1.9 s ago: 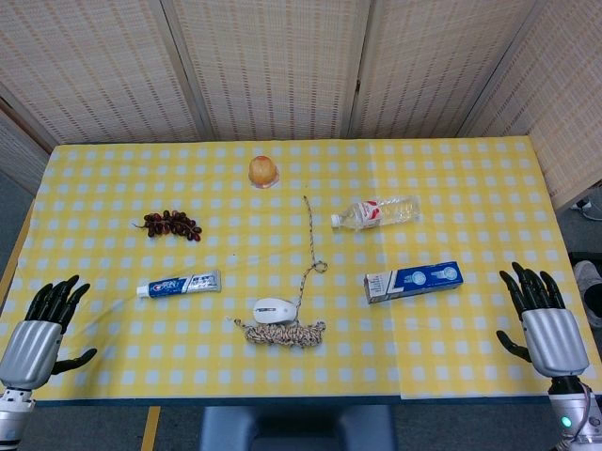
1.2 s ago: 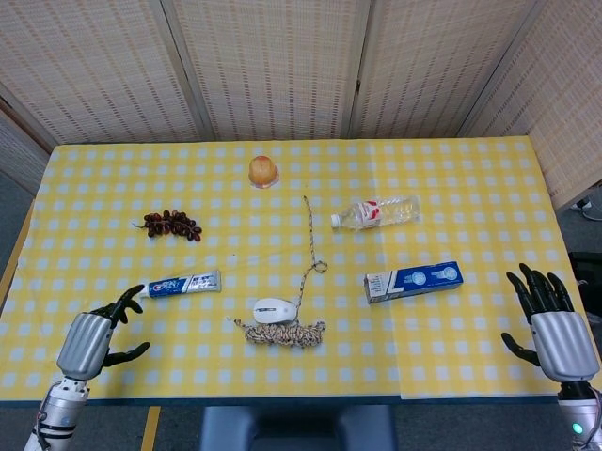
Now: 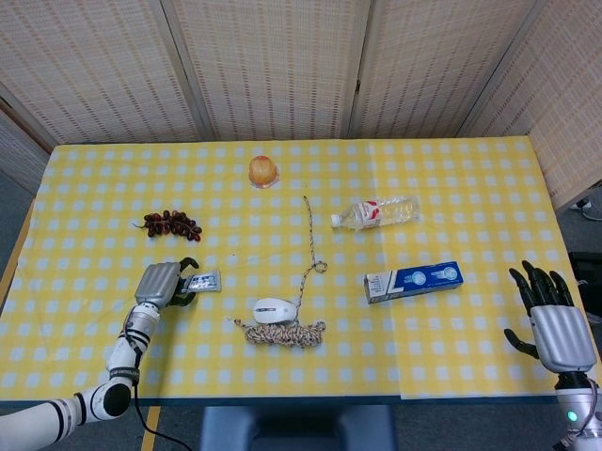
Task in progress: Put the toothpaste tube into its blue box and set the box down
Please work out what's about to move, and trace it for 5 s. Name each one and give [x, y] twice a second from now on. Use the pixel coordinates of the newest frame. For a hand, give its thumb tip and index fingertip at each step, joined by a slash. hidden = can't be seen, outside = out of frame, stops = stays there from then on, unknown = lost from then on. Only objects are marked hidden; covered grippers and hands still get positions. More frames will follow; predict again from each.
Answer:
toothpaste tube: [181, 285] [181, 285] [188, 280] [202, 282] [205, 284] [206, 284] [209, 281] [228, 265] [259, 243] [277, 242] [293, 252]
blue toothpaste box: [413, 282] [413, 282] [413, 282] [413, 282] [413, 282] [413, 282] [409, 283] [395, 281] [355, 297] [339, 300] [326, 301]
left robot hand: [194, 293]/[198, 266] [198, 293]/[201, 270] [201, 286]/[204, 267] [211, 285]/[211, 264] [205, 288]/[203, 264] [200, 288]/[197, 263] [203, 286]/[199, 259] [221, 271]/[215, 241] [251, 250]/[245, 218] [272, 247]/[266, 216] [288, 257]/[284, 225]
right robot hand: [506, 330]/[511, 270] [508, 330]/[514, 270] [505, 330]/[510, 270] [483, 322]/[478, 264] [451, 308]/[442, 258] [426, 298]/[416, 258] [414, 298]/[410, 264] [397, 297]/[401, 264] [359, 316]/[363, 278] [344, 317]/[348, 277] [331, 317]/[335, 278]

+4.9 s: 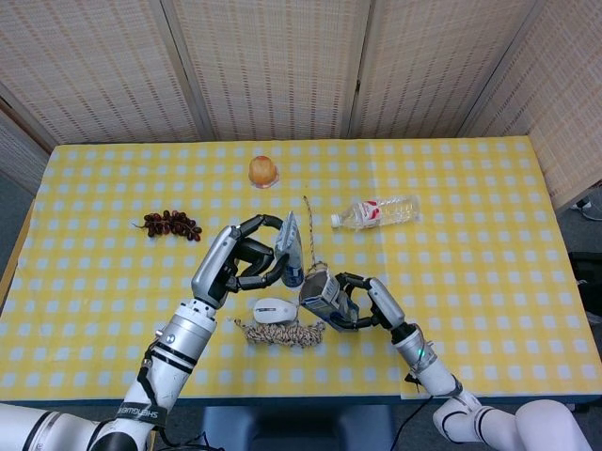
toothpaste tube: [291, 251] [299, 255] [289, 245] [286, 247] [296, 264] [306, 276] [313, 278] [325, 275] [332, 274] [342, 285] [342, 290]
blue toothpaste box: [328, 301] [320, 302] [325, 292] [323, 292] [325, 293] [327, 293] [327, 294] [335, 293] [340, 291] stops
left robot hand: [286, 256]/[282, 225] [295, 260]/[290, 228] [279, 246]/[265, 214] [274, 249]/[259, 217] [285, 271]/[274, 237] [297, 293]/[283, 240] [312, 313]/[291, 222] [304, 311]/[280, 219] [287, 301]/[262, 212] [283, 313]/[264, 224] [264, 315]/[248, 230]
right robot hand: [333, 317]/[338, 278] [324, 318]/[328, 277] [331, 312]/[335, 268] [328, 313]/[334, 269] [329, 313]/[337, 269] [330, 314]/[338, 269] [331, 316]/[340, 271] [336, 314]/[348, 270] [340, 312]/[353, 268] [342, 310]/[355, 269] [349, 313]/[353, 267]

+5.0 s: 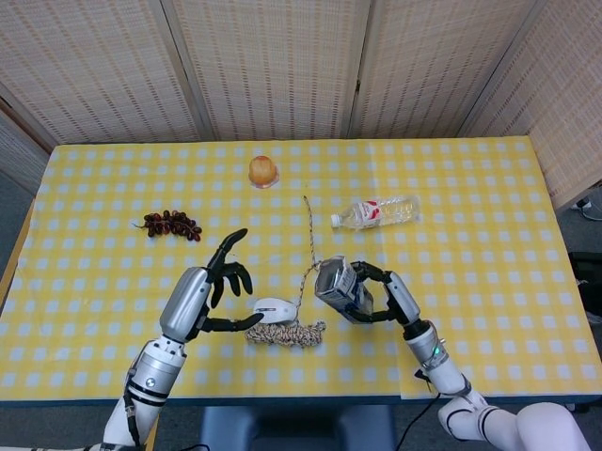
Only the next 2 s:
blue toothpaste box: [344, 290] [399, 297] [409, 302] [418, 305] [418, 305]
left robot hand: [262, 315]/[246, 230] [192, 300]/[193, 237] [165, 302]/[165, 239] [135, 310]/[133, 248] [100, 338]/[95, 275]
right robot hand: [350, 313]/[353, 267] [402, 313]/[398, 278] [418, 313]/[410, 267] [443, 315]/[432, 259] [488, 321]/[483, 265]

